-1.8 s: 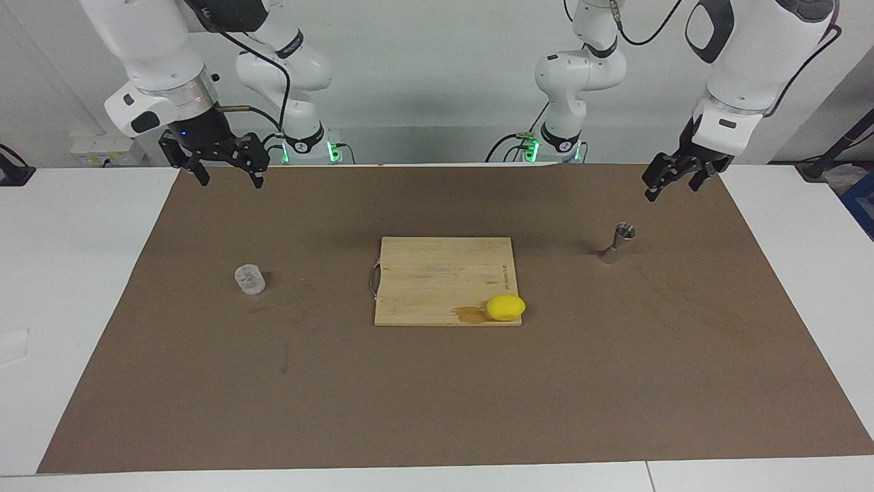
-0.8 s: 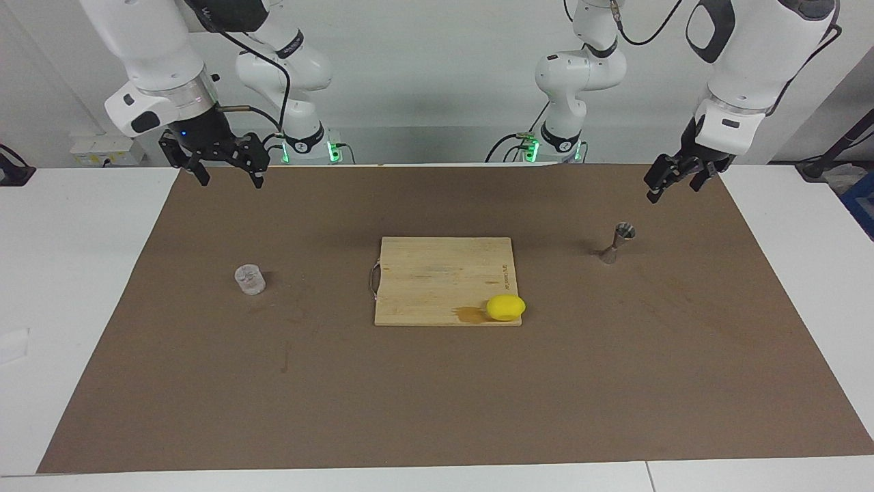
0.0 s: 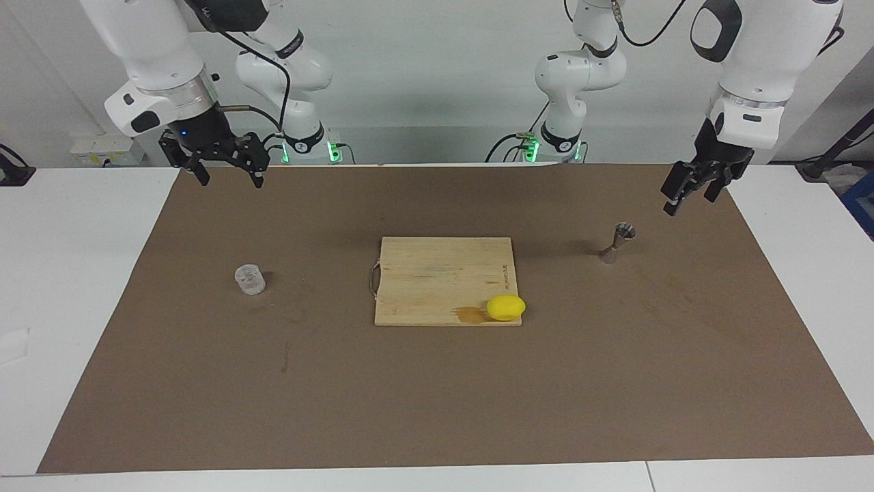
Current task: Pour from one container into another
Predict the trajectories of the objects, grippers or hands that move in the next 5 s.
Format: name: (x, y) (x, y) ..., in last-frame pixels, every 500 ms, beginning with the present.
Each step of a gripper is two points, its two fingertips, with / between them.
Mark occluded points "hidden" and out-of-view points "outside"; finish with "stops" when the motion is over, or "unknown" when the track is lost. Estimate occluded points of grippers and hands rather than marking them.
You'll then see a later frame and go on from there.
robot's left gripper: (672, 211)/(709, 198) (688, 250)/(722, 237) (660, 241)/(694, 229) (632, 226)/(664, 217) (654, 216)/(678, 222) (655, 219)/(673, 245) (662, 222)/(678, 258) (640, 227)/(653, 261) (632, 223)/(644, 255) (625, 223)/(635, 255) (620, 223)/(630, 253)
robot's right gripper: (208, 181)/(258, 184) (205, 177)/(255, 180) (205, 177)/(255, 180) (205, 177)/(255, 180) (207, 177)/(257, 179) (206, 181)/(256, 183) (210, 201)/(259, 204) (215, 207)/(262, 211) (219, 200)/(266, 204) stops

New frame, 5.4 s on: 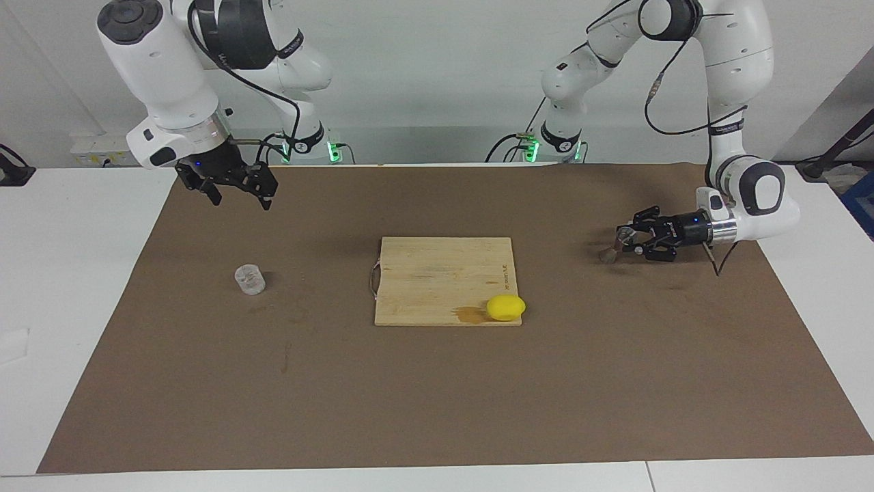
metal jigger: (617, 245) (610, 248) (603, 252) (571, 256) (535, 261) (500, 265) (465, 265) (436, 270) (423, 275) stops
robot's left gripper: (619, 232)/(624, 249) (620, 235)/(627, 252) (610, 238)/(617, 256) (568, 241)/(572, 259) (532, 245)/(536, 265) (494, 249)/(497, 269) (455, 252)/(458, 272) (414, 255)/(419, 273) (414, 261)/(420, 277) (415, 264)/(421, 281) (420, 261)/(431, 290)
robot's right gripper: (220, 201)/(266, 205) (220, 202)/(266, 206) (220, 202)/(266, 206) (220, 202)/(266, 206) (221, 207)/(264, 215) (211, 215)/(242, 234) (217, 241)/(227, 270) (218, 255)/(212, 290) (226, 261)/(217, 296) (235, 267)/(226, 299) (254, 269)/(245, 301)

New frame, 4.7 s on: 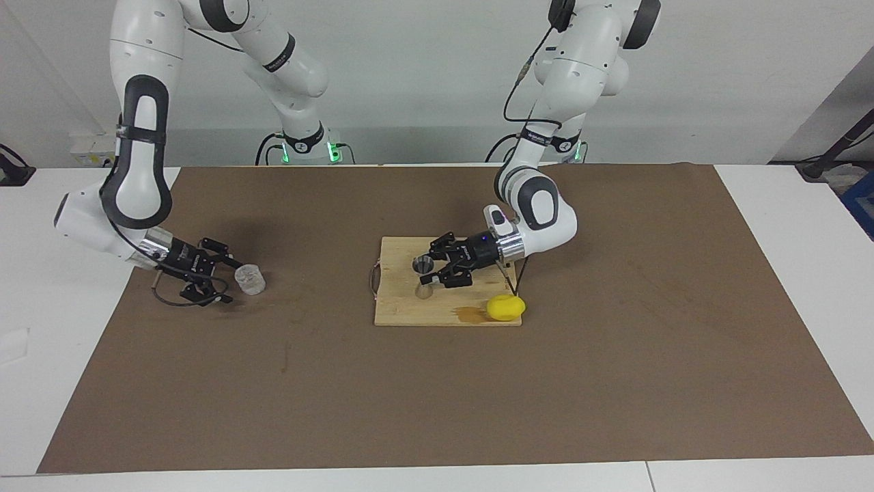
small clear glass: (250, 279) (250, 279) (250, 279) (260, 276) (287, 270) (318, 266) (353, 264) (386, 259) (403, 255) stops
robot's left gripper: (417, 264)/(425, 285) (428, 261)/(439, 291) (477, 251)/(487, 280) (551, 228)/(555, 257) (641, 202)/(644, 234) (696, 173)/(711, 209) (699, 157)/(729, 191) (644, 190)/(687, 208) (658, 207)/(702, 218) (690, 199)/(733, 204) (682, 185)/(728, 189)
robot's right gripper: (243, 269)/(235, 300) (256, 268)/(248, 299) (260, 277)/(254, 295) (264, 273)/(259, 290) (297, 265)/(294, 283) (328, 263)/(325, 282) (359, 262)/(357, 281) (390, 257)/(389, 276) (403, 252)/(404, 270) stops

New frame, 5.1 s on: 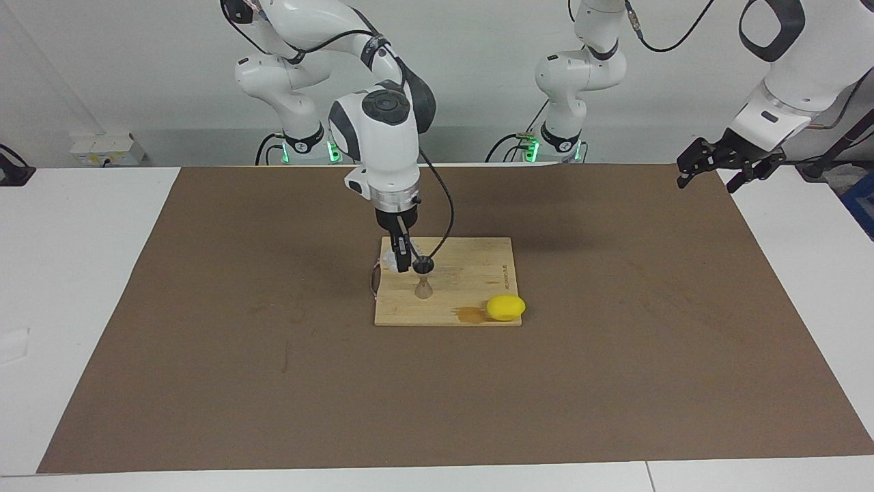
small clear glass: (400, 258) (402, 260) (400, 260) (388, 263) (336, 271) (283, 275) (262, 278) stops
robot's left gripper: (688, 182)/(734, 186) (690, 187)/(734, 185) (696, 186)/(739, 182) (704, 171)/(747, 167) (696, 171)/(738, 167) (666, 177)/(711, 175) stops
robot's right gripper: (400, 253)/(403, 270) (399, 253)/(403, 269) (400, 254)/(403, 271) (391, 261)/(390, 281) (341, 269)/(340, 289) (287, 270)/(286, 289) (265, 276)/(264, 293) (272, 279)/(270, 295) (257, 272)/(249, 303) (237, 261)/(231, 290) (267, 249)/(284, 271)

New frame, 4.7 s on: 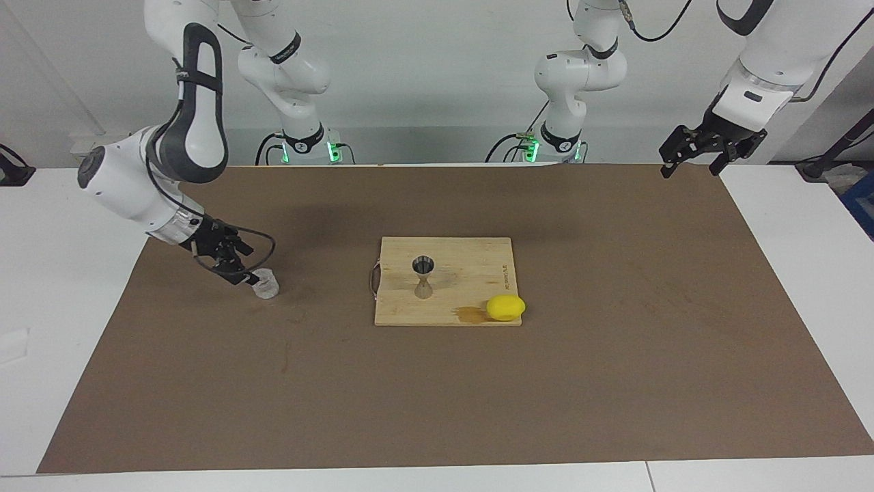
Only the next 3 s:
robot's right gripper: (250, 255)/(255, 281) (276, 243)/(302, 260) (273, 225)/(313, 234) (241, 203)/(288, 209) stops

